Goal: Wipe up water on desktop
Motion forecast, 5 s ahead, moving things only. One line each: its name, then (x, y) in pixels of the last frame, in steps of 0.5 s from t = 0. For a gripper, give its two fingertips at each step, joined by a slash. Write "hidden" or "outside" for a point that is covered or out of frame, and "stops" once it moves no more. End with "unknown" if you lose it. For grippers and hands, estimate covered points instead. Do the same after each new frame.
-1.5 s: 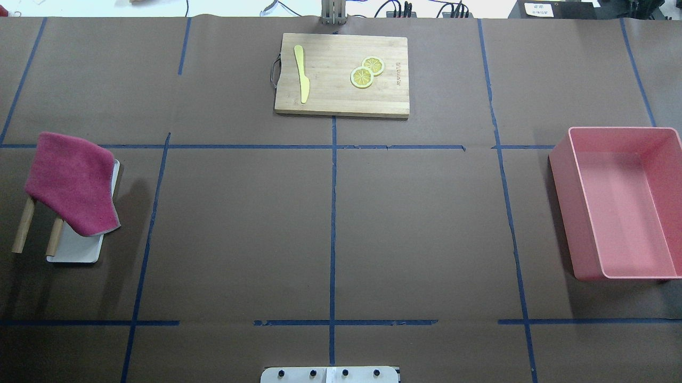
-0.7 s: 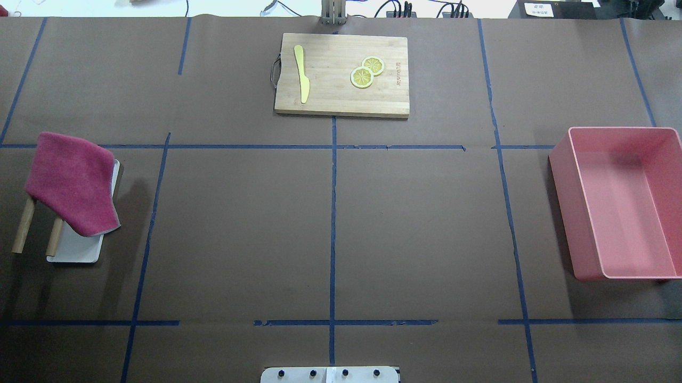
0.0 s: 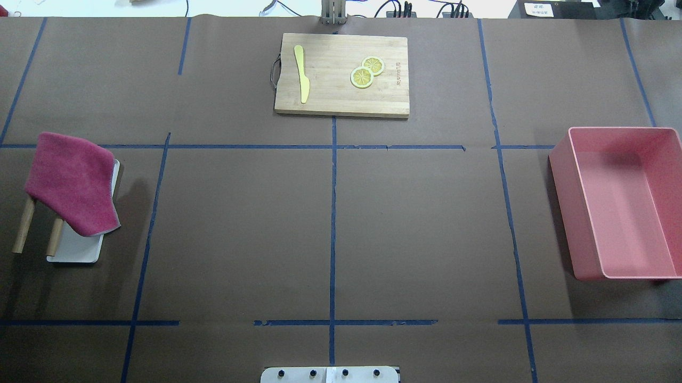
pink and grey cloth: (74, 183) (74, 183) (74, 183) (74, 183) (74, 183) (64, 173) (66, 134) (87, 97) (138, 96) (190, 100) (240, 119)
robot's left gripper: outside outside/(33, 153) (19, 161)/(49, 156) (31, 161)/(47, 159) (37, 163)/(38, 163) (26, 155)/(27, 155) (14, 109)/(15, 109) (58, 61)/(59, 60) (115, 64)/(116, 63) (168, 68)/(170, 67) (224, 92)/(225, 90)
robot's right gripper: outside outside outside outside outside outside outside outside (528, 64)/(564, 59) (386, 105)/(426, 93) (331, 144)/(372, 125)

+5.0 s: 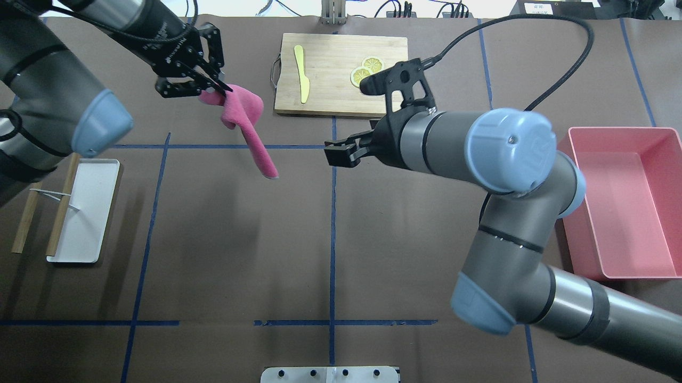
pink and grey cloth: (244, 120) (281, 135) (317, 149) (320, 157) (322, 159) (319, 166) (320, 189) (332, 184) (368, 199) (399, 224) (418, 257)
robot's left gripper: (228, 93)/(229, 92) (282, 108)/(283, 107) (299, 115)/(300, 114) (307, 127)/(308, 126) (308, 129)/(309, 127) (308, 129)/(308, 127) (300, 135)/(310, 120) (238, 122)/(270, 80) (158, 109)/(202, 77) (76, 114)/(128, 95) outside/(52, 114)
robot's right gripper: (328, 146)/(369, 126) (303, 180)/(344, 155) (296, 195)/(336, 169) (297, 196)/(337, 169) (299, 192)/(332, 171) (311, 180)/(314, 178) (312, 179)/(313, 178) (325, 177)/(326, 177) (369, 189)/(370, 188) (397, 223)/(398, 223) (411, 245)/(412, 245)

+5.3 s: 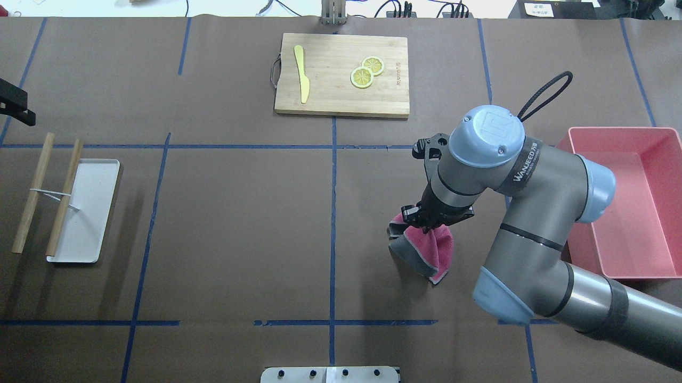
pink and grey cloth: (423, 247) (451, 200) (463, 191) (472, 188) (446, 215) (419, 255) (439, 221) (462, 185) (497, 155) (611, 134) (665, 149)
robot's left gripper: outside/(32, 120) outside/(29, 121) outside/(22, 124) outside outside outside stops
robot's right gripper: (426, 230)/(427, 229) (462, 178)/(464, 178) (491, 154)/(492, 154) (466, 179)/(467, 179) (428, 227)/(429, 227) (405, 263)/(406, 263) (427, 222)/(428, 222) (460, 177)/(461, 177) (494, 139)/(495, 139) (629, 109)/(631, 109) outside

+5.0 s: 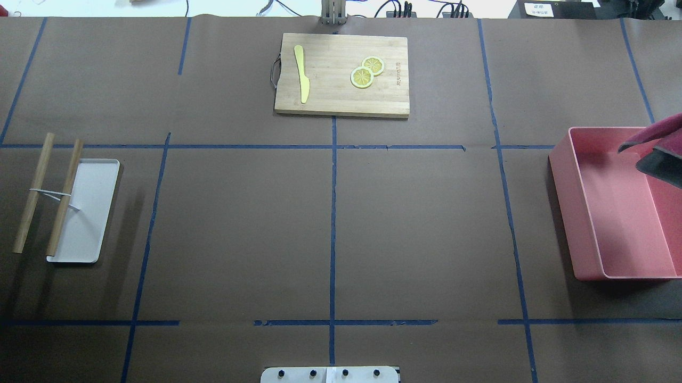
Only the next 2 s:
pink and grey cloth: (666, 151) (611, 193) (604, 199) stops

